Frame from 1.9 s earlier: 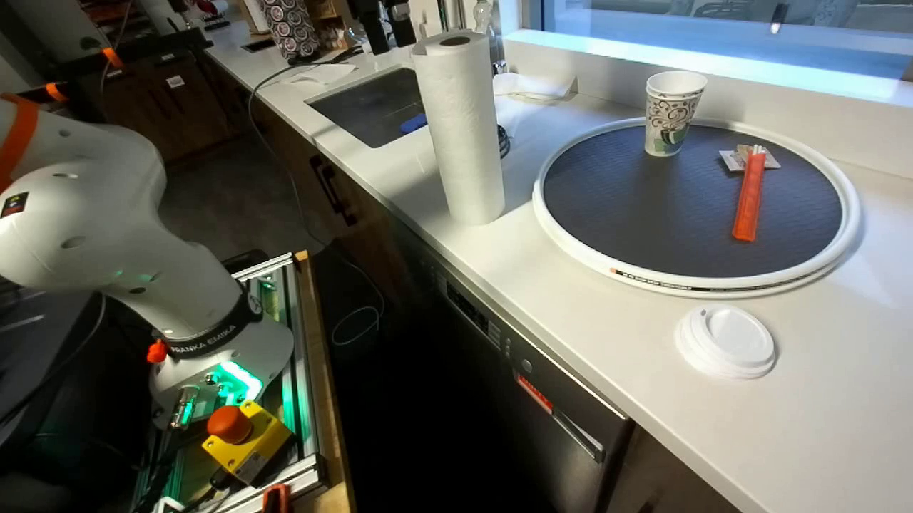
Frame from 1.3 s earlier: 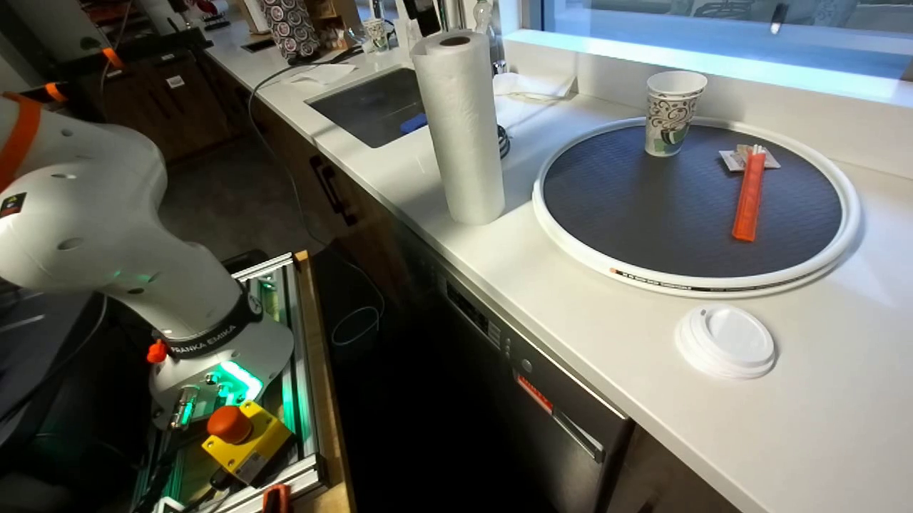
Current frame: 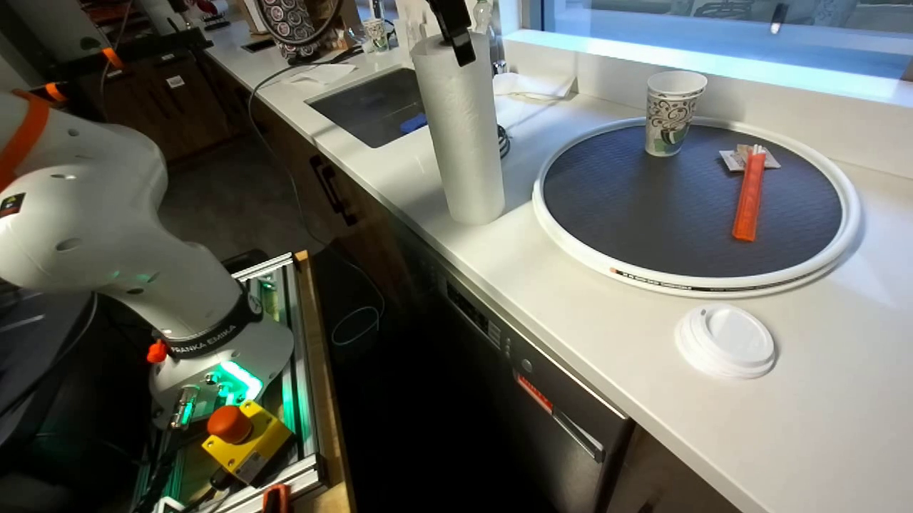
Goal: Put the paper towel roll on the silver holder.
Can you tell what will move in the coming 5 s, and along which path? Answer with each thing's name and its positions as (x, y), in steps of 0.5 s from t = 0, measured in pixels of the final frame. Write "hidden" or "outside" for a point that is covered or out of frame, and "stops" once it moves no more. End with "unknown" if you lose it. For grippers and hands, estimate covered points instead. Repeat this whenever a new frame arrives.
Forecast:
white paper towel roll: (465, 130) (465, 129) (466, 117) (469, 63) (462, 20) (452, 4) stops

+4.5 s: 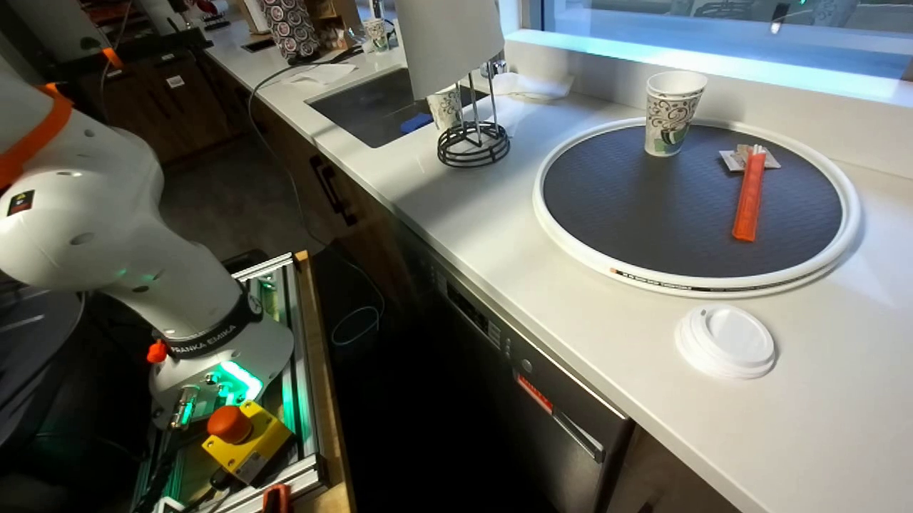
white paper towel roll: (447, 3) (445, 3) (442, 5) (439, 7) (443, 14) (446, 25) (448, 39) (449, 53) (449, 65) (428, 78) (414, 82)
silver wire paper towel holder: (469, 111) (469, 111) (469, 111) (469, 111) (469, 111) (469, 112) (468, 113) (467, 114) (461, 115) (447, 116) (439, 117)

